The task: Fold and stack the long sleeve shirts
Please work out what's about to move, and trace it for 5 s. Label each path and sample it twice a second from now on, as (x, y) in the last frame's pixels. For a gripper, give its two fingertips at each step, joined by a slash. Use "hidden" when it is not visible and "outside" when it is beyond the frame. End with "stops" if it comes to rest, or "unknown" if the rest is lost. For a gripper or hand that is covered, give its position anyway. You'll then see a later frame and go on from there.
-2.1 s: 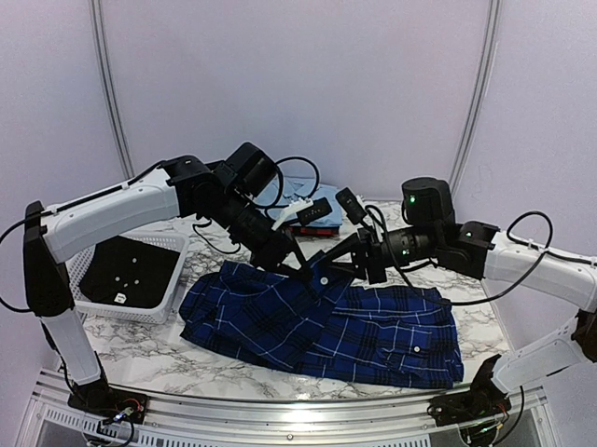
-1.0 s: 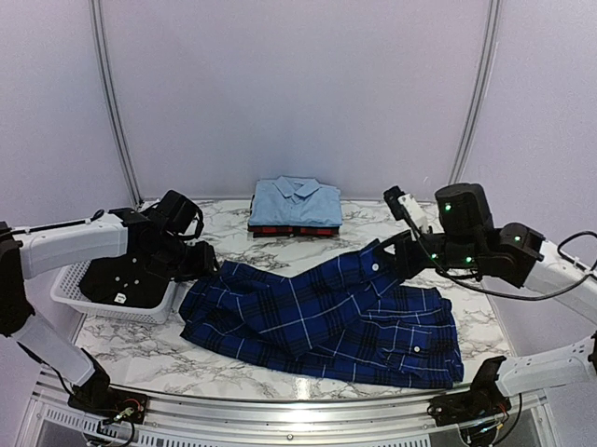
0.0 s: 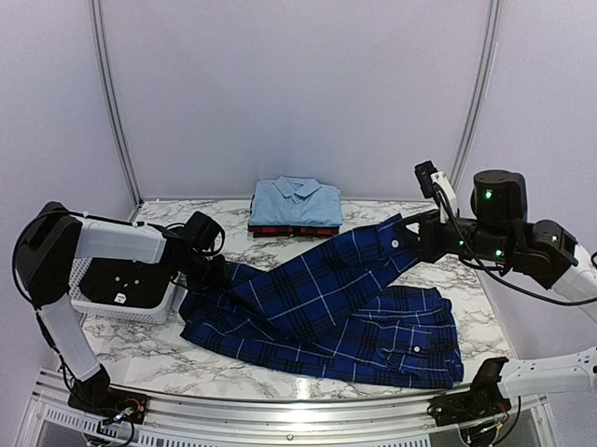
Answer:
blue plaid shirt: (329, 314) (330, 313) (329, 316) (329, 316) (326, 313) (325, 310) (325, 312) (327, 321) (326, 328) stops
robot's left gripper: (219, 287)/(227, 284) (221, 280)/(221, 280) (225, 273)/(232, 271) (244, 276)/(259, 276) (251, 251)/(267, 251) (279, 264)/(288, 263) (262, 297)/(266, 297) (251, 300)/(254, 300) (242, 296)/(248, 297) (230, 255)/(244, 257) (275, 285)/(282, 287)
robot's right gripper: (395, 226)/(395, 226) (401, 221)/(401, 221) (394, 232)/(394, 232) (391, 234)/(391, 234) (373, 228)/(373, 228) (357, 213)/(357, 213) (367, 203)/(367, 203) (388, 248)/(388, 248) (412, 286)/(412, 286) (409, 270)/(409, 270) (415, 270)/(415, 270)

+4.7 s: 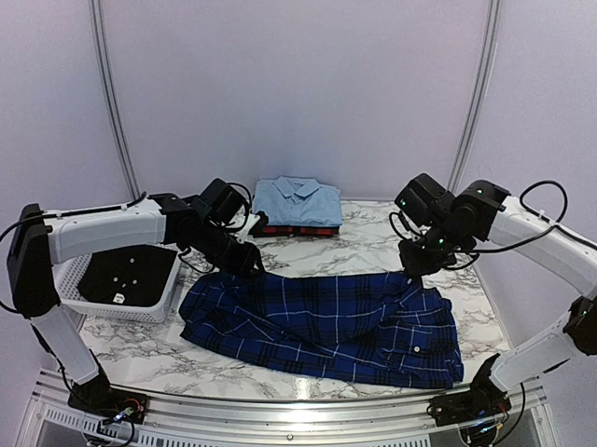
blue plaid shirt: (326, 326) (326, 329) (324, 330) (314, 325) (313, 324) (318, 325) (332, 326) (338, 325) (337, 324) (334, 321) (326, 316)
robot's left gripper: (252, 270)/(262, 273) (281, 296)/(285, 297) (261, 309)/(261, 309) (249, 289)/(250, 290) (228, 290)/(228, 290) (233, 289)/(233, 289) (272, 279)/(272, 279) (272, 274)/(273, 275) (244, 290)/(246, 290) (228, 294)/(230, 294) (221, 267)/(222, 267)
robot's right gripper: (411, 268)/(411, 268) (424, 294)/(424, 294) (419, 290)/(431, 289) (315, 300)/(325, 296) (276, 321)/(283, 317) (274, 322)/(285, 317) (314, 270)/(326, 268) (310, 277)/(321, 274) (300, 265)/(315, 262) (317, 231)/(332, 230) (324, 250)/(337, 250)

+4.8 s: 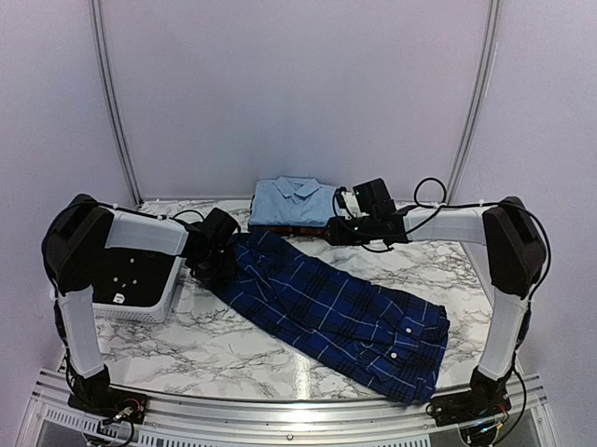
blue plaid shirt: (328, 317) (321, 314) (314, 312) (314, 312) (314, 312) (309, 312) (306, 317) (306, 319) (305, 320) (302, 321) (288, 330)
robot's left gripper: (223, 274)/(224, 274) (215, 266)/(217, 265) (212, 272)/(213, 272) (212, 272)/(213, 272) (208, 270)/(210, 270) (207, 268)/(208, 268) (209, 265)/(210, 265) (212, 256)/(220, 256) (262, 274)/(269, 275) (255, 282)/(261, 281) (241, 275)/(247, 275)
robot's right gripper: (321, 235)/(335, 236) (326, 255)/(339, 254) (340, 225)/(352, 229) (339, 217)/(349, 225) (336, 233)/(347, 241) (358, 274)/(372, 281) (369, 304)/(384, 312) (359, 273)/(370, 276) (352, 305)/(358, 306) (371, 314)/(382, 316) (353, 359)/(364, 359)

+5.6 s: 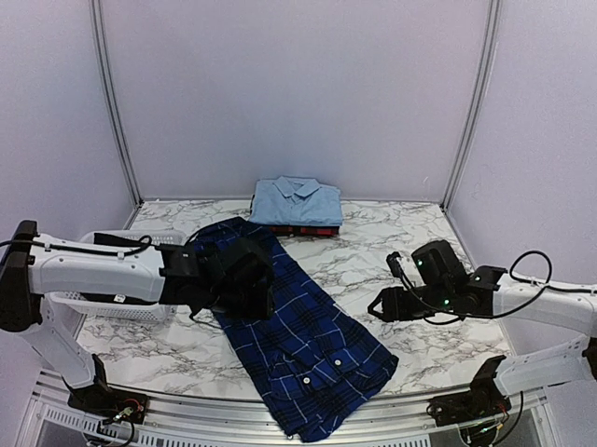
blue plaid shirt: (287, 328) (287, 328) (287, 328) (291, 327) (291, 328) (285, 334) (285, 334) (280, 328) (273, 320) (267, 312) (262, 308)
robot's left gripper: (258, 307)/(275, 306) (258, 370)/(277, 367) (255, 386)/(273, 381) (273, 388)/(287, 382) (273, 391)/(278, 389) (249, 398)/(262, 395) (250, 400)/(265, 397) (264, 401)/(268, 400) (269, 386)/(269, 386) (241, 352)/(241, 352) (218, 336)/(222, 334)
robot's right gripper: (369, 308)/(387, 308) (366, 319)/(381, 317) (366, 330)/(380, 328) (361, 335)/(375, 332) (361, 340)/(369, 338) (361, 361)/(373, 358) (358, 352)/(371, 349) (355, 355)/(362, 353) (351, 338)/(351, 338) (324, 289)/(324, 289) (313, 292)/(313, 292)

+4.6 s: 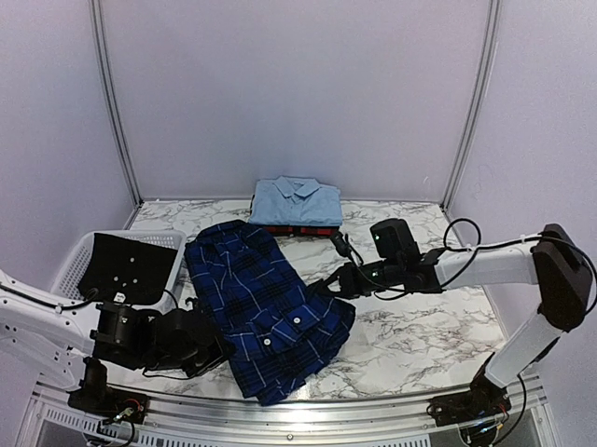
blue plaid shirt: (265, 310) (261, 307) (259, 304) (268, 314) (290, 342) (290, 342) (290, 342) (290, 342) (288, 341) (284, 323) (284, 320)
robot's left gripper: (233, 348)/(233, 348) (215, 336)/(220, 333) (216, 340)/(222, 337) (232, 347)/(238, 345) (235, 377)/(242, 375) (224, 377)/(247, 373) (229, 409)/(254, 410) (228, 416)/(253, 417) (257, 416)/(258, 416) (257, 361)/(257, 361) (225, 317)/(245, 305)
robot's right gripper: (319, 289)/(319, 289) (313, 294)/(315, 294) (308, 297)/(314, 298) (308, 313)/(315, 312) (341, 362)/(349, 360) (348, 357)/(363, 352) (362, 388)/(374, 380) (353, 397)/(365, 389) (349, 392)/(350, 391) (333, 339)/(333, 339) (315, 290)/(328, 291)

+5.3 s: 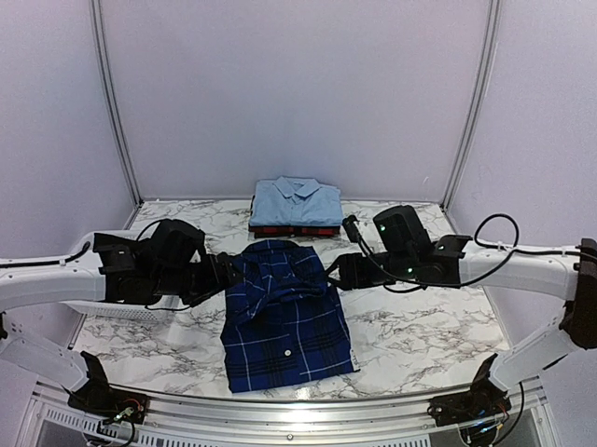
blue plaid shirt: (285, 319) (285, 319) (285, 319) (285, 318) (285, 318) (285, 318) (289, 316) (297, 315) (300, 317) (306, 311) (310, 307)
robot's left gripper: (217, 288)/(243, 274) (231, 312)/(235, 311) (258, 312)/(261, 311) (252, 303)/(260, 302) (254, 293)/(264, 291) (229, 266)/(237, 264) (237, 261)/(244, 260) (257, 267)/(264, 265) (260, 272)/(268, 271) (274, 323)/(281, 325) (288, 338)/(295, 340)
robot's right gripper: (324, 276)/(342, 275) (305, 316)/(314, 310) (304, 303)/(317, 300) (313, 291)/(328, 288) (328, 309)/(343, 306) (317, 260)/(327, 258) (296, 265)/(301, 264) (336, 275)/(343, 276) (341, 254)/(352, 255) (350, 259)/(359, 261) (344, 264)/(358, 263)

